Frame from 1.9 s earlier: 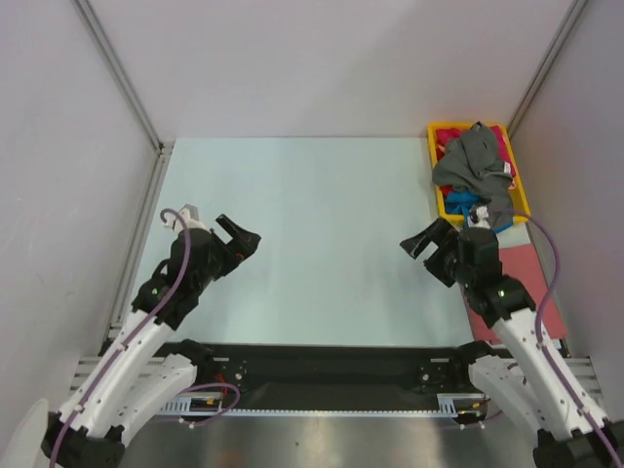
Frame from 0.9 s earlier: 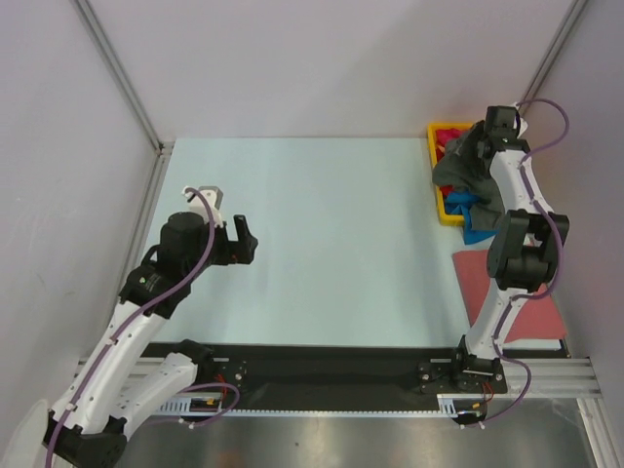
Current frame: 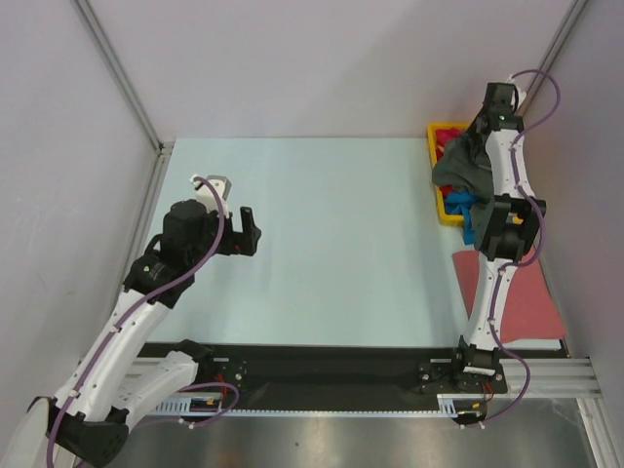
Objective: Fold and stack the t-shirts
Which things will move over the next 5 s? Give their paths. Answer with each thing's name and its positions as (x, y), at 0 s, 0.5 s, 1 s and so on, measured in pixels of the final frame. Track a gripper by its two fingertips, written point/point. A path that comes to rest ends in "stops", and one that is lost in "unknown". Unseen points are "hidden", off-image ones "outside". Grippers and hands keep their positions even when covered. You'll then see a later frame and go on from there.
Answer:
dark grey t-shirt: (475, 170) (429, 83) (355, 176) (321, 235) (322, 235) (327, 235) (313, 233) (310, 269) (310, 258) (310, 246) (310, 238)
robot's left gripper: (225, 225)/(259, 230) (228, 224)/(260, 224) (207, 235)/(239, 233) (252, 258)/(280, 251) (268, 253)/(288, 246) (286, 244)/(286, 244) (238, 215)/(238, 215) (213, 223)/(213, 223) (210, 223)/(210, 223) (227, 212)/(227, 212) (231, 160)/(263, 156)
robot's right gripper: (476, 136)/(476, 136) outside (400, 165)/(419, 176) (385, 266)/(406, 277) (373, 247)/(396, 255) (382, 264)/(400, 270) (405, 231)/(405, 231) (424, 233)/(424, 233) (431, 239)/(431, 239) (419, 259)/(419, 259) (407, 217)/(420, 227)

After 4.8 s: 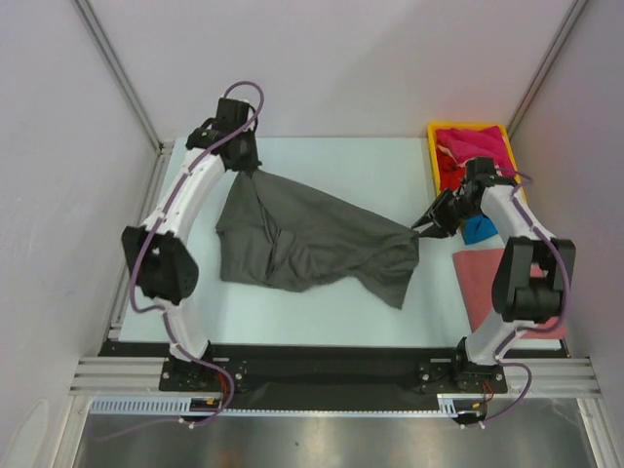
robot's left gripper: (249, 165)/(254, 165) (219, 220)/(249, 215) (210, 275)/(233, 260) (233, 261)/(233, 261) (216, 251)/(216, 251) (206, 238)/(226, 226) (226, 263)/(241, 256) stops
robot's right gripper: (413, 227)/(419, 235) (395, 253)/(409, 260) (399, 276)/(414, 283) (397, 278)/(402, 280) (408, 281)/(408, 281) (371, 233)/(381, 238) (403, 265)/(413, 268) (357, 242)/(367, 245) (365, 228)/(376, 231) (358, 251)/(369, 253) (365, 248)/(376, 251)

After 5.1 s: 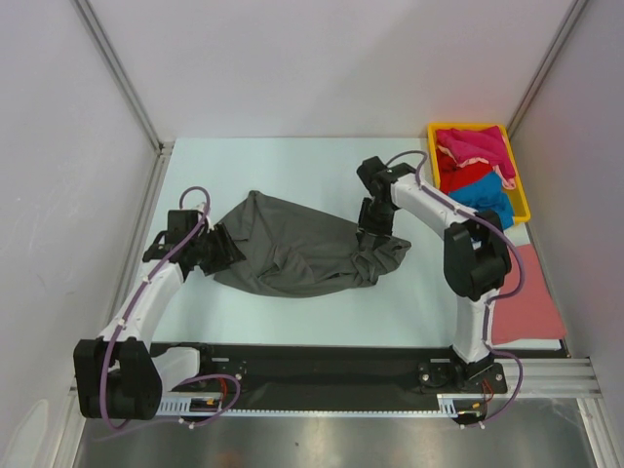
robot's left gripper: (230, 265)/(244, 258) (225, 264)/(240, 256) (223, 264)/(238, 257) (223, 264)/(238, 257) (222, 265)/(238, 256) (205, 269)/(222, 257) (215, 268)/(222, 262) (218, 281)/(227, 274) (210, 267)/(210, 267) (244, 207)/(253, 202) (236, 248)/(250, 242)
robot's right gripper: (361, 245)/(373, 249) (364, 251)/(374, 254) (365, 254)/(375, 256) (366, 257)/(376, 260) (371, 258)/(371, 258) (400, 241)/(400, 241) (405, 246)/(405, 246) (402, 246)/(402, 246) (403, 244)/(403, 244) (399, 245)/(399, 245) (397, 245)/(397, 245)

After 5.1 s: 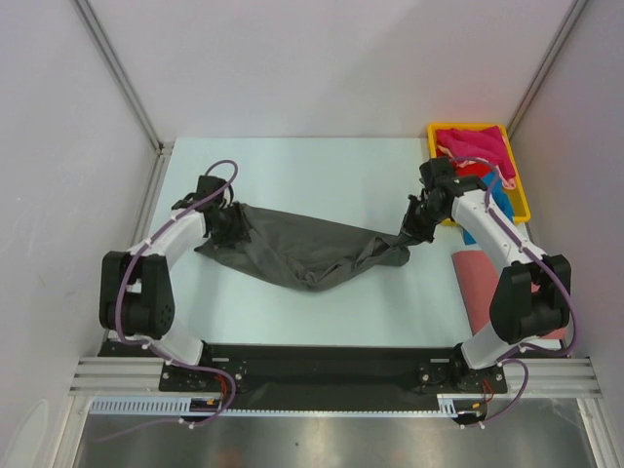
dark grey t-shirt: (299, 248) (299, 248) (299, 248) (301, 245) (308, 228) (311, 224) (315, 250) stops
robot's left gripper: (235, 246)/(250, 240) (245, 235)/(247, 234) (238, 234)/(251, 229) (242, 244)/(248, 241) (226, 194)/(226, 194) (214, 230)/(214, 230) (227, 291)/(230, 288) (227, 306)/(238, 292) (232, 258)/(232, 258) (225, 236)/(235, 229) (233, 259)/(243, 253)
robot's right gripper: (396, 245)/(396, 245) (396, 247)/(396, 247) (400, 246)/(400, 246) (400, 245)/(400, 245) (411, 230)/(411, 230) (415, 242)/(415, 242) (414, 291)/(414, 291) (413, 290)/(413, 290) (411, 283)/(411, 283) (409, 270)/(409, 270) (409, 270)/(409, 270)

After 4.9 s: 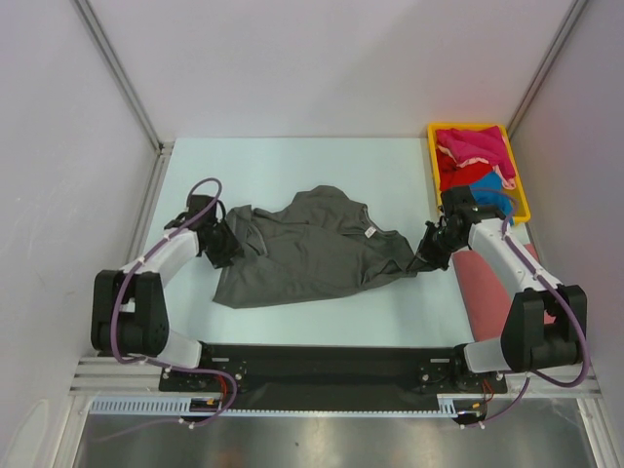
dark grey t-shirt: (311, 251) (311, 251) (311, 251) (311, 251) (311, 251) (311, 251) (310, 245) (307, 229) (314, 184) (331, 164) (344, 223)
robot's left gripper: (233, 262)/(243, 255) (234, 260)/(244, 255) (234, 267)/(244, 262) (236, 264)/(239, 262) (236, 266)/(240, 263) (236, 269)/(240, 266) (232, 260)/(232, 260) (219, 238)/(219, 238) (219, 128)/(219, 128) (216, 125)/(216, 125) (235, 241)/(235, 241)
robot's right gripper: (409, 270)/(409, 270) (408, 269)/(408, 269) (407, 269)/(407, 269) (407, 269)/(407, 269) (407, 269)/(407, 269) (408, 269)/(408, 269) (409, 269)/(409, 269) (420, 252)/(420, 252) (423, 137)/(423, 137) (443, 94)/(443, 94) (446, 205)/(446, 205)

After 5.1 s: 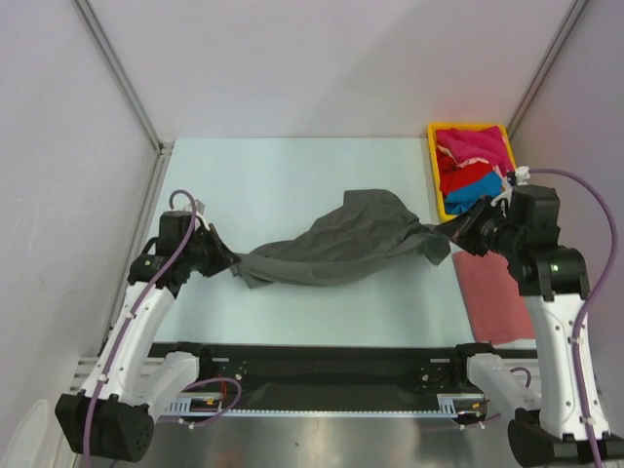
dark grey t-shirt: (347, 245) (331, 224) (326, 232) (325, 254) (325, 254) (325, 254) (325, 254) (339, 226) (340, 157) (364, 142) (332, 149)
robot's left gripper: (238, 258)/(238, 258) (220, 93)/(220, 93) (235, 241)/(235, 241) (226, 288)/(239, 273) (244, 312)/(252, 300) (247, 310)/(251, 300) (247, 308)/(247, 308) (237, 196)/(237, 196) (209, 115)/(209, 115) (211, 99)/(211, 99) (195, 67)/(195, 67)
robot's right gripper: (437, 227)/(437, 227) (433, 116)/(433, 116) (428, 233)/(428, 233) (426, 287)/(426, 287) (426, 282)/(426, 282) (427, 279)/(427, 279) (427, 278)/(427, 278) (423, 210)/(423, 210) (458, 94)/(458, 94) (478, 59)/(478, 59) (473, 46)/(473, 46)

